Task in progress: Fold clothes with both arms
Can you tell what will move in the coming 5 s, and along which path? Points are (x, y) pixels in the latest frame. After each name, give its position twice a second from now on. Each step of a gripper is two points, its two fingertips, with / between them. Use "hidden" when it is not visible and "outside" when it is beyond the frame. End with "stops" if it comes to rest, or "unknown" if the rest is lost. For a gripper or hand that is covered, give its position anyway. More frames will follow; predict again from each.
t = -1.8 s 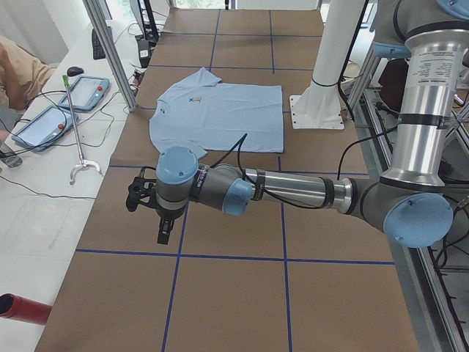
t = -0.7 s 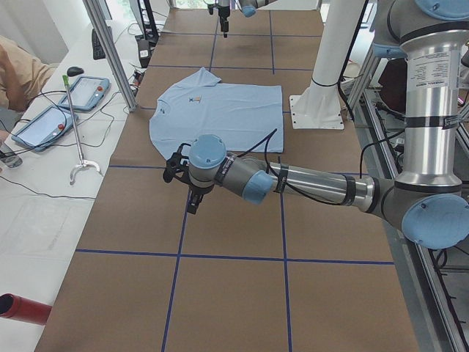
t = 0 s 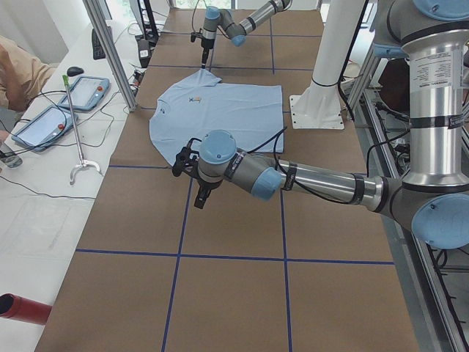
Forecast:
robot's left gripper: (201, 202)/(211, 179) (201, 202)/(211, 179) (201, 202)/(211, 179) (204, 204)/(214, 182) (206, 207)/(215, 183) (185, 190)/(190, 168) (176, 168)/(179, 149) (169, 176)/(173, 159) (173, 172)/(175, 161) (176, 169)/(177, 164) (177, 165)/(177, 164)
robot's right gripper: (204, 69)/(206, 63) (204, 71)/(205, 67) (202, 72)/(202, 72) (192, 86)/(192, 86) (187, 94)/(189, 93) (190, 99)/(198, 96) (207, 94)/(214, 94) (222, 79)/(229, 82) (221, 67)/(228, 70) (218, 64)/(225, 67) (216, 63)/(223, 66)

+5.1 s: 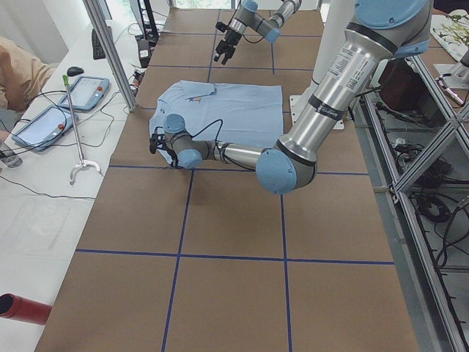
robot's left gripper: (177, 163)/(177, 163) (180, 135)/(180, 135) (180, 124)/(179, 123) (194, 115)/(192, 105) (212, 111)/(210, 95) (219, 110)/(217, 93) (219, 111)/(217, 94) stops
robot's right gripper: (216, 62)/(223, 65) (209, 58)/(216, 61) (208, 59)/(215, 60) (214, 65)/(221, 66) (237, 78)/(244, 77) (260, 81)/(267, 77) (268, 83)/(276, 78) (275, 83)/(282, 77) (278, 84)/(285, 79) (279, 87)/(285, 82) (278, 90)/(283, 85)

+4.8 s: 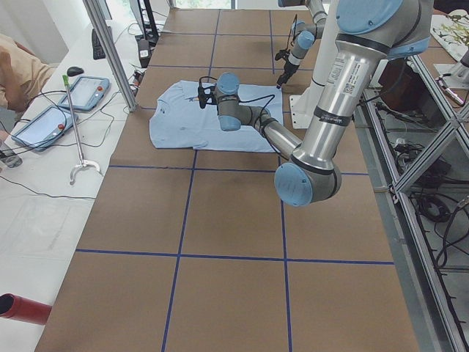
robot's left gripper: (219, 114)/(217, 97) (219, 115)/(217, 97) (219, 114)/(217, 97) (228, 116)/(223, 98) (254, 132)/(247, 116) (273, 145)/(264, 133) (283, 152)/(276, 144) (284, 154)/(278, 146) (281, 149)/(281, 148) (279, 136)/(279, 136) (268, 123)/(268, 123)
robot's right gripper: (278, 89)/(284, 84) (277, 89)/(282, 86) (279, 88)/(279, 88) (278, 87)/(279, 87) (278, 86)/(279, 86) (279, 86)/(279, 86) (278, 86)/(278, 86) (278, 86)/(278, 86) (277, 87)/(278, 86) (274, 84)/(275, 84) (262, 80)/(262, 80)

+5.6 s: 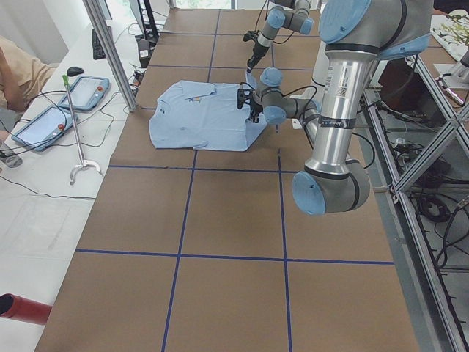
light blue t-shirt: (207, 116) (201, 116) (195, 115) (190, 115) (190, 115) stops
robot's left gripper: (250, 120)/(250, 119) (224, 121)/(224, 121) (191, 128)/(191, 128) (173, 134)/(173, 134) (169, 137)/(169, 137) (166, 136)/(166, 136) (165, 136)/(165, 136) (165, 137)/(165, 137) (160, 137)/(160, 135) (157, 137)/(156, 130) (164, 135)/(163, 126)
robot's right gripper: (248, 73)/(249, 73) (231, 68)/(231, 68) (209, 69)/(209, 69) (197, 72)/(197, 72) (193, 75)/(193, 75) (187, 76)/(188, 76) (183, 75)/(183, 75) (183, 76)/(183, 76) (181, 77)/(183, 75) (180, 76)/(188, 71) (205, 72)/(214, 68)

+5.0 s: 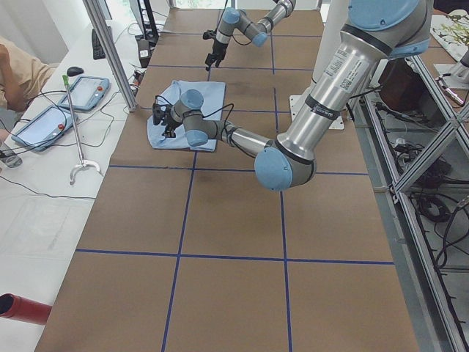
light blue t-shirt: (186, 116) (186, 116) (186, 116) (186, 116) (186, 116) (187, 115) (193, 112) (211, 104) (237, 95) (251, 95) (251, 95)
robot's left gripper: (164, 135)/(163, 126) (166, 137)/(166, 127) (167, 137)/(167, 128) (167, 137)/(167, 128) (167, 137)/(167, 127) (168, 136)/(167, 126) (168, 135)/(167, 125) (168, 133)/(168, 123) (181, 123)/(180, 112) (198, 112)/(196, 101) (223, 115)/(219, 103)
robot's right gripper: (208, 71)/(216, 68) (221, 75)/(230, 72) (217, 82)/(226, 79) (217, 84)/(225, 81) (219, 85)/(224, 83) (221, 84)/(222, 84) (225, 81)/(225, 81) (250, 75)/(250, 75) (282, 71)/(282, 71) (297, 73)/(299, 70) (277, 70)/(282, 64)

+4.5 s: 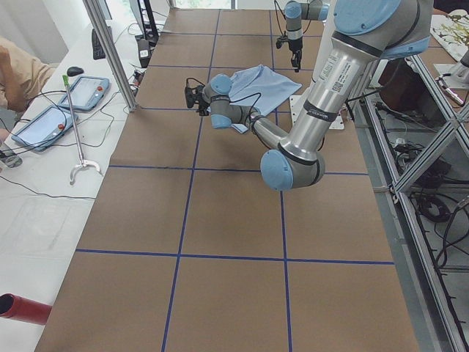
light blue t-shirt: (251, 95) (251, 95) (251, 95) (251, 95) (251, 95) (251, 95) (250, 96) (246, 98) (241, 101) (233, 106) (227, 109)
robot's left gripper: (198, 112)/(196, 101) (222, 115)/(218, 103) (234, 124)/(229, 113) (242, 129)/(236, 120) (245, 132)/(239, 123) (245, 133)/(239, 125) (245, 132)/(240, 125) (242, 129)/(242, 129) (231, 132)/(231, 131) (200, 135)/(200, 134) (171, 122)/(171, 122)
robot's right gripper: (297, 73)/(299, 71) (277, 70)/(283, 65) (252, 70)/(260, 67) (248, 71)/(256, 67) (247, 72)/(256, 68) (247, 72)/(255, 68) (247, 73)/(255, 69) (245, 75)/(254, 71) stops

